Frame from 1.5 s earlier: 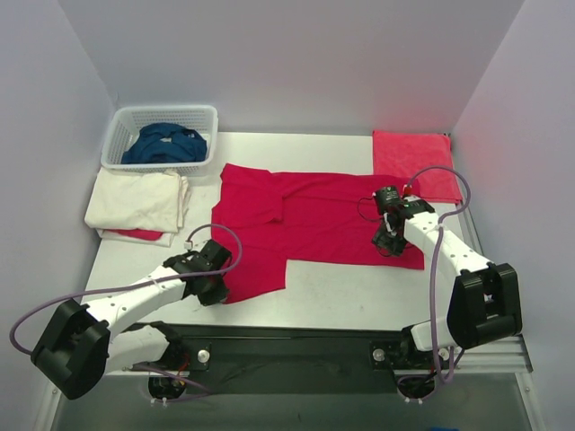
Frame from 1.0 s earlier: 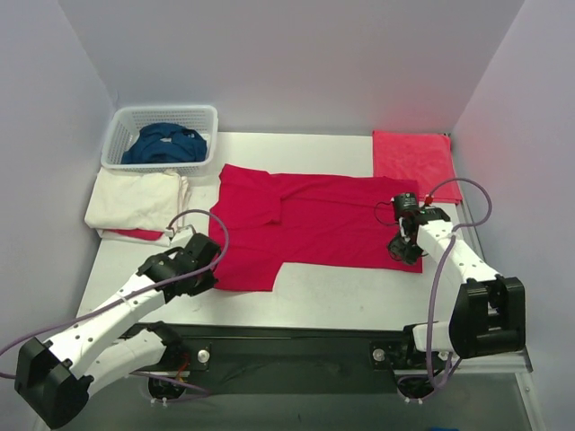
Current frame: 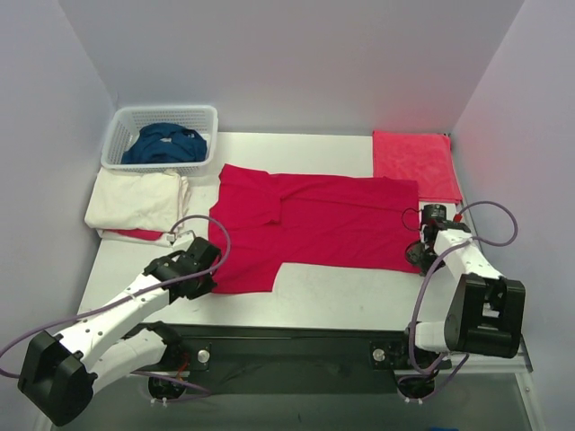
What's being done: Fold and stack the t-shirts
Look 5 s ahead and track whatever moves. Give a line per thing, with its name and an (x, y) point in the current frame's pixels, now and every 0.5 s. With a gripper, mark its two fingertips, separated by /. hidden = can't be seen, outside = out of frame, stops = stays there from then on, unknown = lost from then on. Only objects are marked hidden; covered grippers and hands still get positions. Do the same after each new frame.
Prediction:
crimson t-shirt: (304, 225) (304, 225) (304, 225) (304, 226) (303, 226) (302, 227) (300, 230) (304, 229) (307, 217) stops
left gripper: (209, 285)/(216, 286) (209, 283)/(214, 284) (209, 281)/(213, 283) (208, 280)/(212, 283) (205, 280)/(209, 282) (203, 279)/(206, 282) (196, 281)/(199, 284) (205, 259)/(208, 261) (202, 220)/(204, 222) (208, 196)/(211, 199) (217, 187)/(220, 190)
right gripper: (407, 257)/(421, 272) (408, 258)/(421, 272) (410, 259)/(420, 272) (412, 260)/(419, 272) (412, 261)/(418, 270) (413, 262)/(417, 268) (414, 264)/(417, 269) (416, 257)/(418, 262) (418, 236)/(420, 240) (414, 222)/(416, 226) (412, 204)/(415, 209)

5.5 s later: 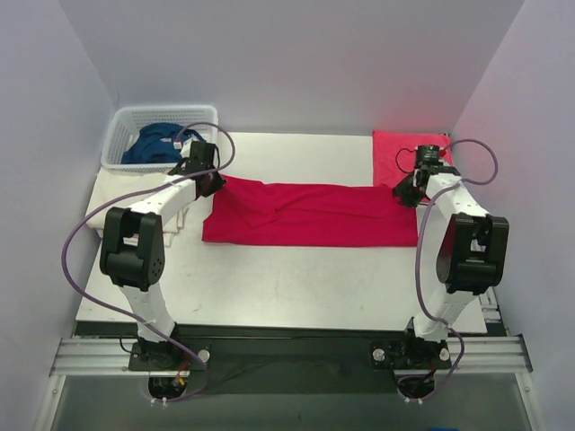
left gripper: (222, 180)/(226, 184) (227, 177)/(232, 186) (244, 193)/(250, 206) (250, 210)/(258, 221) (246, 217)/(253, 229) (247, 218)/(253, 228) (250, 217)/(254, 226) (253, 215)/(257, 221) (262, 201)/(266, 206) (271, 196)/(275, 200) (265, 195)/(269, 198)
right gripper: (394, 192)/(403, 204) (365, 200)/(379, 211) (356, 206)/(370, 216) (357, 210)/(371, 219) stops

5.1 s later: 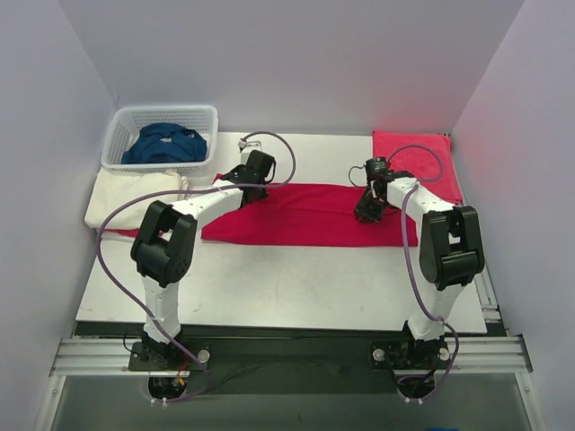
crimson t-shirt: (309, 214) (309, 214) (306, 211) (303, 208) (302, 207) (302, 207) (302, 210) (298, 221) (294, 251) (304, 244) (316, 237)
left gripper: (262, 194)/(267, 197) (256, 203)/(260, 206) (253, 201)/(258, 203) (251, 194)/(255, 197) (252, 181)/(257, 183) (249, 185)/(254, 187) (249, 199)/(255, 200) (247, 202)/(253, 204) (255, 188)/(261, 187) (278, 173)/(285, 171) (294, 157)/(304, 164)
right gripper: (355, 213)/(367, 222) (355, 213)/(367, 222) (355, 213)/(367, 222) (353, 214)/(366, 223) (352, 214)/(365, 222) (354, 214)/(365, 220) (354, 225)/(364, 230) (340, 248)/(349, 252) (315, 289)/(325, 293) (324, 275)/(337, 276) (331, 260)/(347, 261)

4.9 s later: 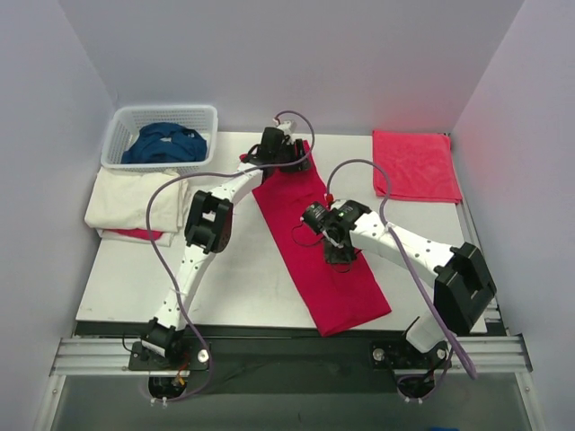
crimson t-shirt: (316, 237) (316, 238) (316, 238) (310, 236) (291, 221) (284, 214) stops
left gripper: (301, 159)/(309, 166) (266, 147)/(286, 155) (255, 144)/(272, 153) (246, 164)/(256, 176) (242, 177)/(250, 190) (238, 189)/(246, 201) (252, 246)/(258, 261) (261, 268)/(271, 281) (264, 279)/(273, 290) (261, 285)/(270, 294) (256, 296)/(260, 299)
right gripper: (330, 262)/(345, 263) (338, 253)/(354, 254) (321, 264)/(338, 263) (308, 266)/(325, 263) (284, 247)/(301, 245) (285, 230)/(300, 229) (328, 239)/(330, 253) (332, 260)/(334, 276) (330, 270)/(332, 284) (329, 274)/(331, 287) (328, 282)/(330, 288)

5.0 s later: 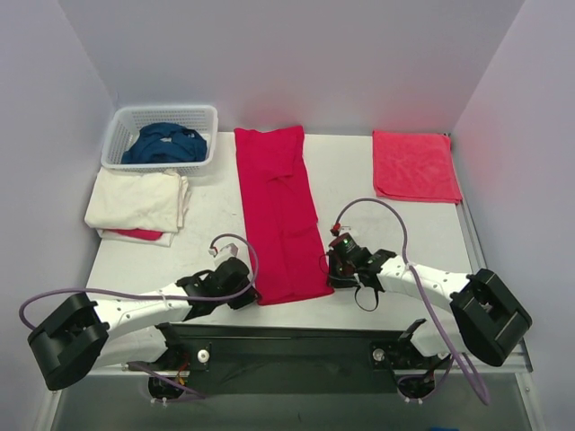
crimson t-shirt: (281, 216) (284, 223) (284, 227) (283, 212) (283, 204) (283, 197) stops
left gripper: (256, 295)/(261, 299) (253, 301)/(257, 304) (253, 302)/(255, 306) (262, 274)/(265, 278) (264, 232)/(266, 235) (258, 205)/(261, 208) (254, 193)/(258, 197) (253, 195)/(258, 200) (261, 201)/(267, 208) (265, 199)/(272, 206) (260, 184)/(268, 187)
right gripper: (328, 281)/(330, 287) (329, 296)/(331, 300) (328, 301)/(330, 306) (328, 270)/(330, 274) (320, 230)/(322, 234) (315, 200)/(317, 205) (320, 166)/(320, 175) (322, 183)/(322, 196) (311, 189)/(311, 201) (307, 182)/(307, 194) (319, 167)/(318, 179)

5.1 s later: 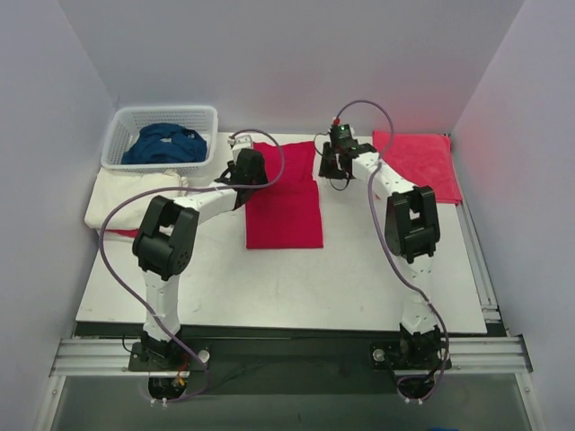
crimson t-shirt: (283, 196) (283, 196) (283, 196) (283, 196) (283, 196) (283, 196) (283, 196) (283, 196) (281, 198) (279, 206) (280, 224)
left gripper: (259, 181)/(268, 183) (249, 211)/(259, 223) (247, 222)/(259, 237) (247, 225)/(259, 239) (247, 226)/(259, 240) (247, 226)/(259, 240) (247, 226)/(259, 240) (247, 229)/(257, 241) (246, 238)/(252, 245) (243, 249)/(246, 253) (235, 260)/(239, 263)
right gripper: (322, 164)/(320, 176) (334, 200)/(330, 214) (330, 219)/(327, 232) (323, 227)/(320, 240) (319, 230)/(317, 244) (318, 233)/(318, 246) (318, 233)/(318, 246) (316, 233)/(317, 245) (314, 238)/(314, 246) (313, 250)/(314, 255) (312, 268)/(313, 273)

